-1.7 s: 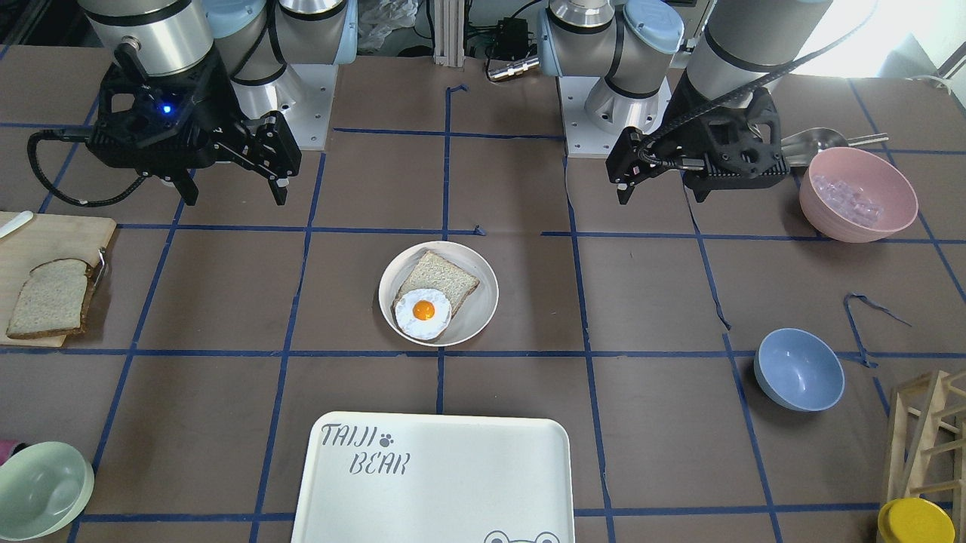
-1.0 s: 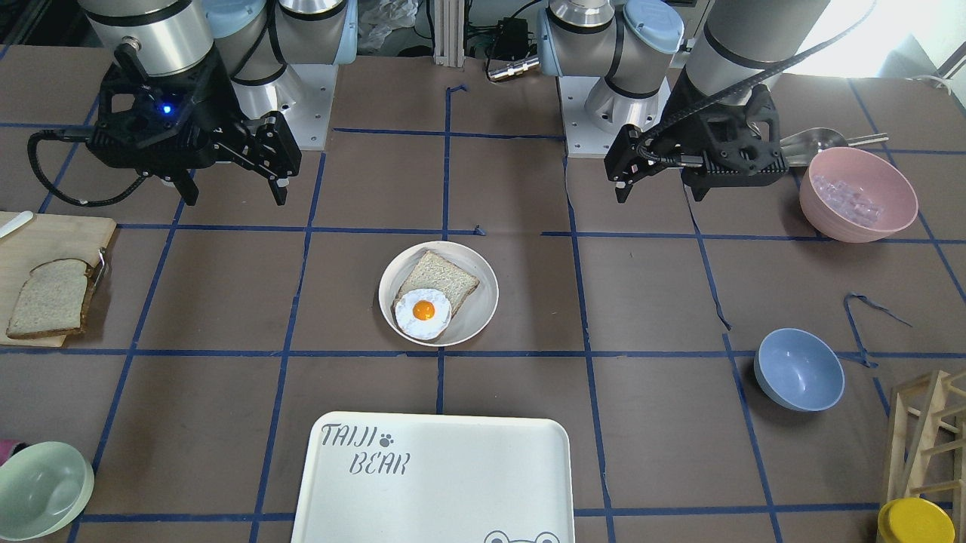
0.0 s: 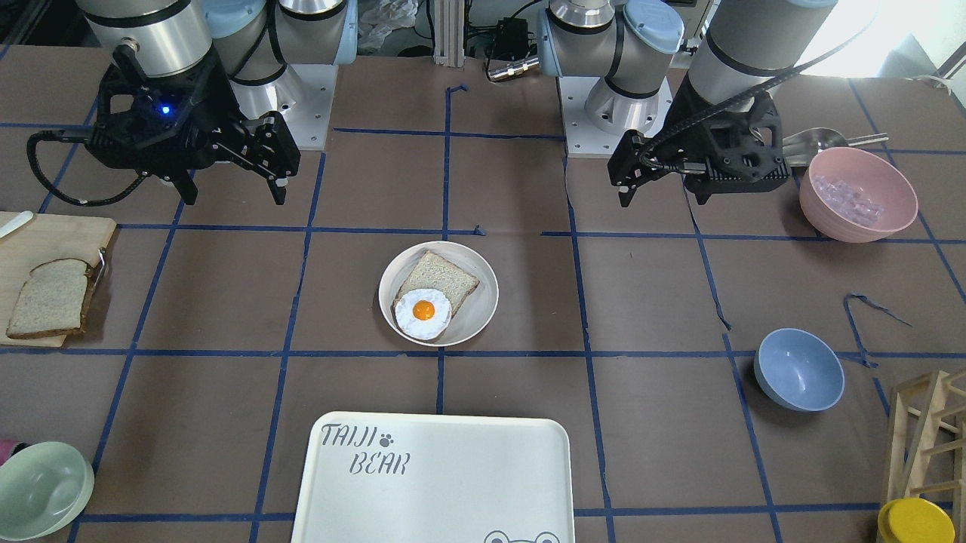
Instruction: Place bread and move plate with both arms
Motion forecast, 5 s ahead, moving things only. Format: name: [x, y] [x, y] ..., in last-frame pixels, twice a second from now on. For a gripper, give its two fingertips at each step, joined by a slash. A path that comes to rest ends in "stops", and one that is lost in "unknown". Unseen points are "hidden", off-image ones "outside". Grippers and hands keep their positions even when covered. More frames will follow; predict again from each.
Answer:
robot's left gripper: [695, 199]/[626, 202] [690, 204]/[621, 207] [684, 209]/[617, 211] [685, 205]/[618, 207] [682, 192]/[616, 195] stops
robot's right gripper: [282, 199]/[202, 199] [282, 200]/[202, 200] [282, 199]/[202, 199] [280, 199]/[201, 199] [258, 205]/[177, 205] [160, 221]/[78, 222] [63, 249]/outside [45, 260]/outside [51, 285]/[19, 286] [56, 299]/[33, 300] [49, 301]/[36, 301]

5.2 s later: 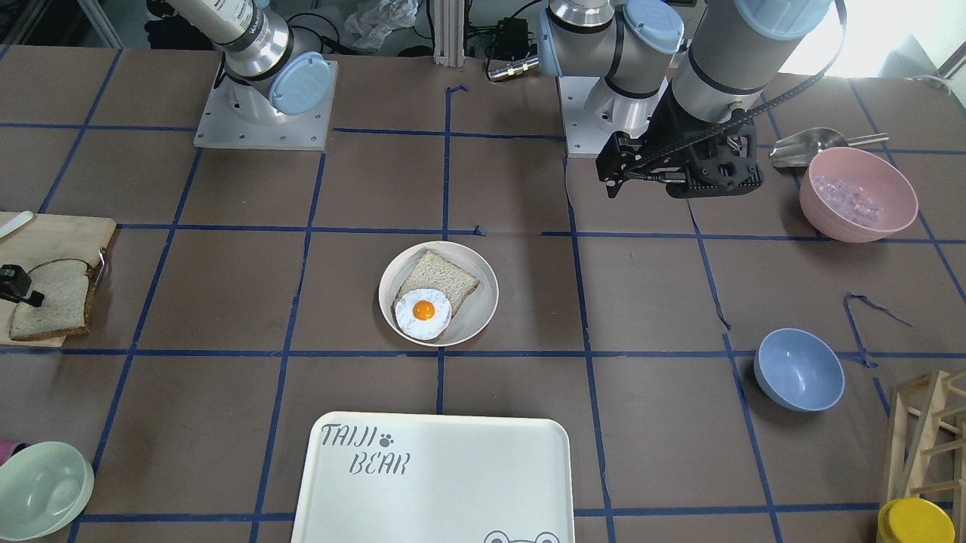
bread slice with dark crust: [53, 299] [64, 297] [75, 295] [106, 293] [213, 287] [307, 283] [355, 284] [402, 286] [442, 289] [439, 293] [438, 296]
robot's right gripper: [45, 301]/[38, 301] [29, 295]/[21, 295] [15, 283]/[8, 283] [92, 286]/[84, 287] [257, 277]/[250, 276] [418, 258]/[412, 256] [443, 265]/[438, 264] [440, 273]/[434, 272] [430, 275]/[425, 274] [424, 285]/[389, 275] [422, 287]/[374, 272]

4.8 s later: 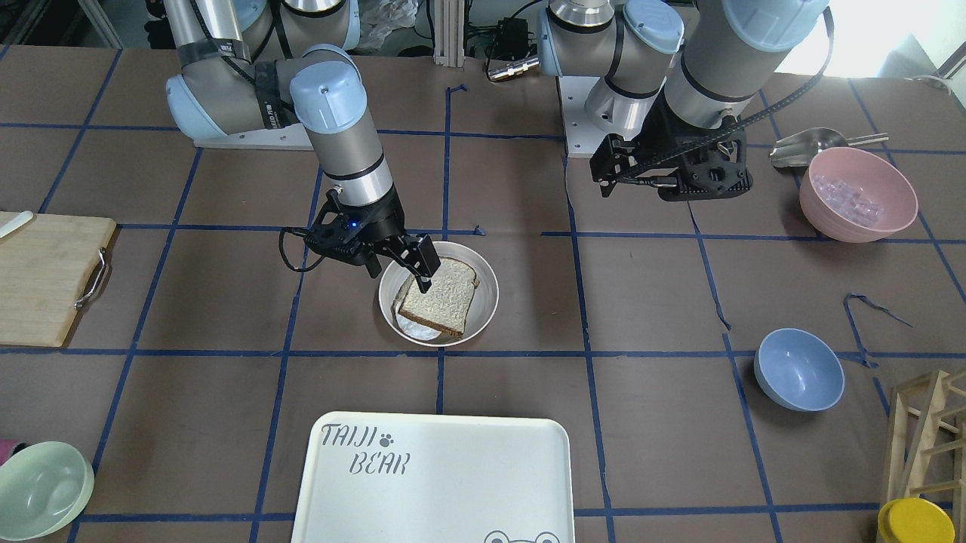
robot's left gripper: [670, 188]/[606, 192] [674, 188]/[610, 192] [680, 201]/[615, 202] [666, 234]/[603, 236] [610, 266]/[549, 264] [567, 287]/[515, 282] [535, 291]/[498, 287] [519, 298]/[483, 292] [513, 299]/[485, 294] [506, 299]/[490, 297] [500, 300]/[495, 300]
robot's right gripper: [426, 287]/[381, 273] [403, 287]/[349, 272] [329, 275]/[261, 263] [288, 222]/[208, 215] [271, 207]/[188, 207] stops

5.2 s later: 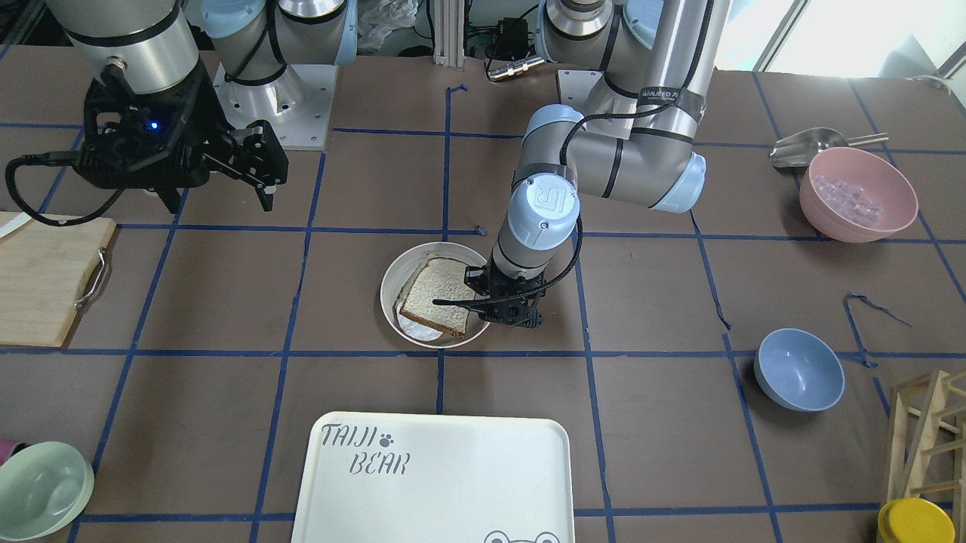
bread slice with dark crust: [439, 296] [440, 310] [440, 324] [439, 367] [437, 440] [435, 497] stops
white round plate: [439, 294] [440, 310] [440, 325] [438, 367] [434, 439] [430, 494] stops
fried egg: [424, 315] [426, 334] [428, 354] [429, 363] hidden hidden hidden hidden hidden hidden hidden
pale bread slice: [438, 288] [437, 303] [437, 318] [434, 360] [429, 432] [426, 488] [425, 491] stops
robot's left gripper: [498, 300]/[496, 300] [492, 300]/[490, 300] [498, 309]/[495, 309] [514, 348]/[512, 348] [511, 431]/[509, 432] [502, 479]/[499, 479] [505, 480]/[492, 483] [553, 457]/[497, 469] [606, 393]/[541, 401] [619, 299]/[553, 303] [645, 243]/[581, 250]

